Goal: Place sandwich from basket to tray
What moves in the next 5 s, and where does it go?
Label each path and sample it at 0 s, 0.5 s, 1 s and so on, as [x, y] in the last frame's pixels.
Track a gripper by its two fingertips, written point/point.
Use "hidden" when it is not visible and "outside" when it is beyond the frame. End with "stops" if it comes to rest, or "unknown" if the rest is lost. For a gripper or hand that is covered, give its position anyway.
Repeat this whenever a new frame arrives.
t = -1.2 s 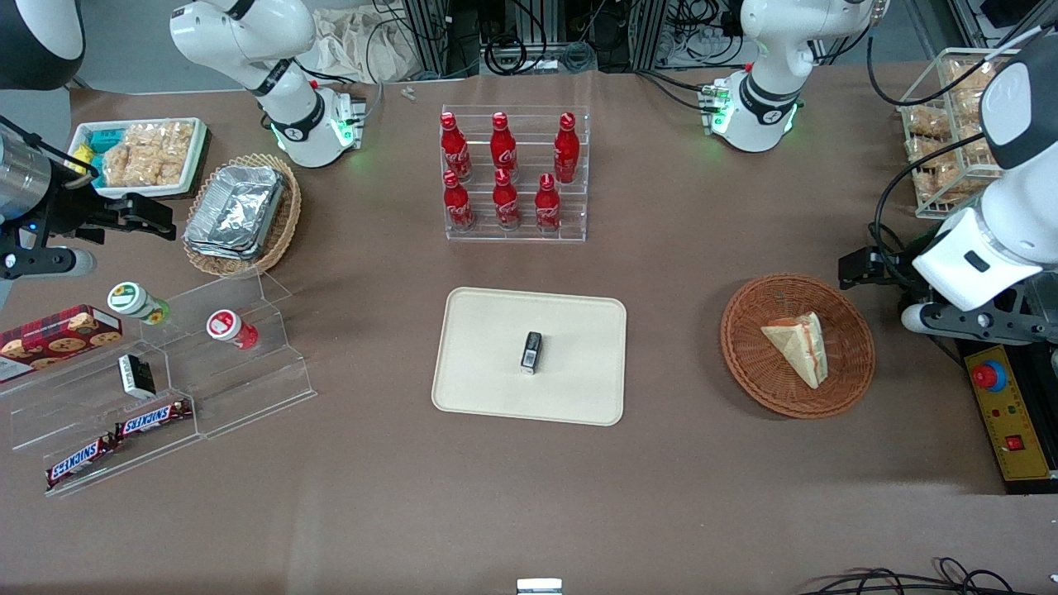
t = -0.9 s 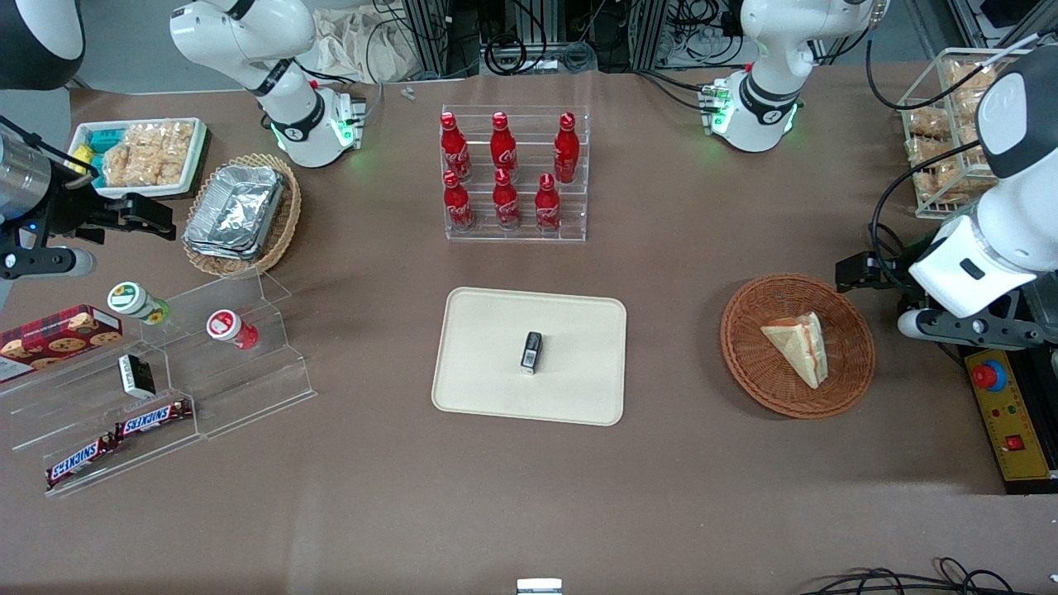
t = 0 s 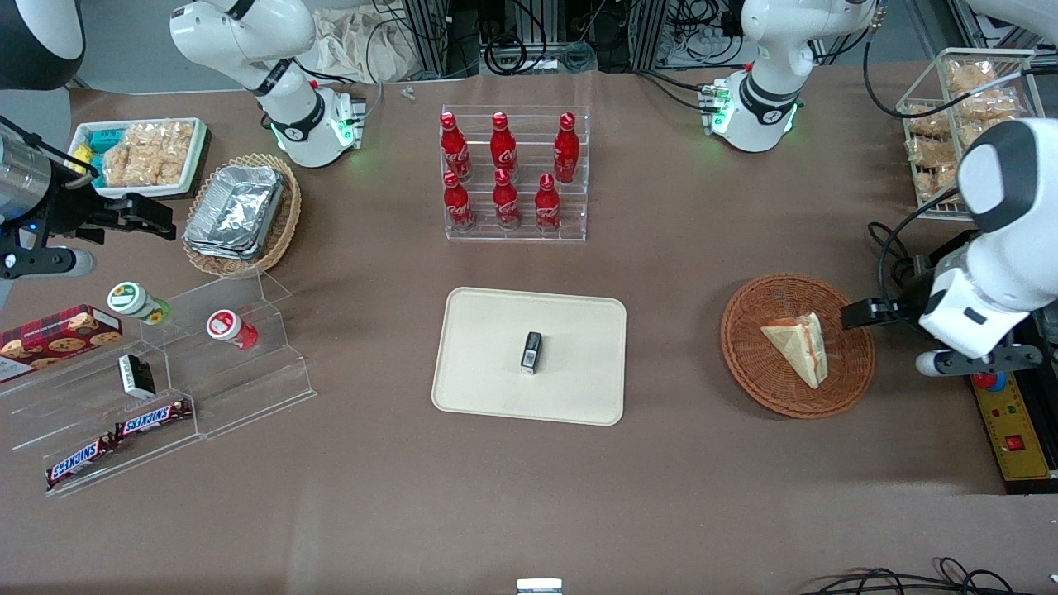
triangular sandwich: [800, 347] [800, 347] [800, 347] [801, 348] [801, 350] [797, 342] [786, 324] [676, 336] [618, 358] [595, 371] [595, 374]
gripper: [845, 334]/[900, 328] [808, 346]/[847, 322] [798, 347]/[832, 321] [792, 352]/[825, 325] [793, 347]/[812, 333] [804, 347]/[814, 338] [793, 314]/[802, 310] [658, 298]/[668, 297] [608, 342]/[617, 342] [597, 351]/[606, 352] [592, 359]/[625, 363]

